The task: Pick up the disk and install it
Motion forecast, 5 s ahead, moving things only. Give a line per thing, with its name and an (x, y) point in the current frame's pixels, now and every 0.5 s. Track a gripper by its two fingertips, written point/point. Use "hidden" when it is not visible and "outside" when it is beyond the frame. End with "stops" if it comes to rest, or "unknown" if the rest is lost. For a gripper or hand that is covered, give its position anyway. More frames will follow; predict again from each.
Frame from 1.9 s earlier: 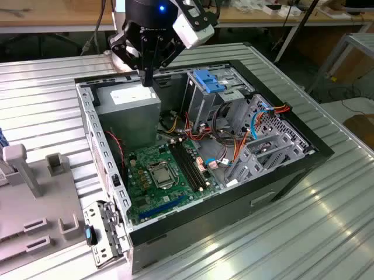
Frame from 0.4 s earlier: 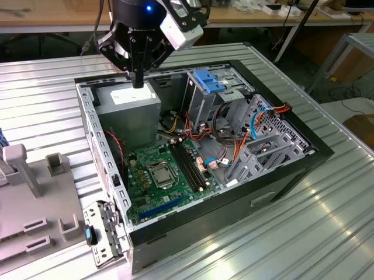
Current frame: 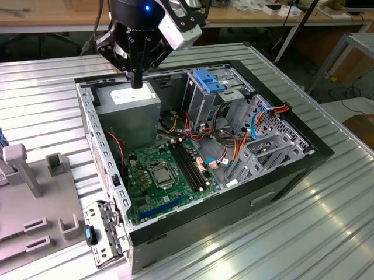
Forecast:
gripper: (139, 86)/(139, 86) (137, 86)/(136, 87) (134, 87)/(134, 87) (132, 87)/(132, 87) (130, 88)/(130, 88) (127, 88)/(127, 88) (124, 89)/(124, 89) (120, 89)/(120, 89) (117, 90)/(117, 90) (115, 90)/(115, 90) (111, 91)/(110, 91)

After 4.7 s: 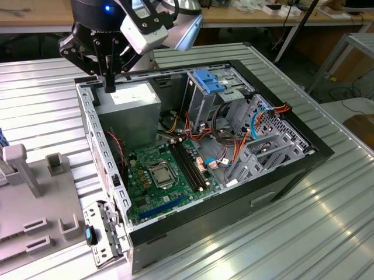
gripper: (113, 90)/(113, 91) (109, 91)/(108, 91) (105, 92)/(104, 92) (97, 93)/(97, 93) (88, 94)/(88, 94) (77, 93)/(77, 93) (70, 93)/(70, 93) (64, 94)/(63, 94) (56, 95)/(56, 95) (47, 96)/(47, 96) (37, 98)/(36, 98)

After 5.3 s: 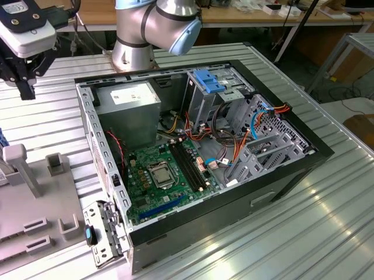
gripper: (33, 98)/(32, 98) (24, 100)/(24, 100) (14, 101)/(14, 101) (10, 101)/(9, 102) outside outside outside outside stops

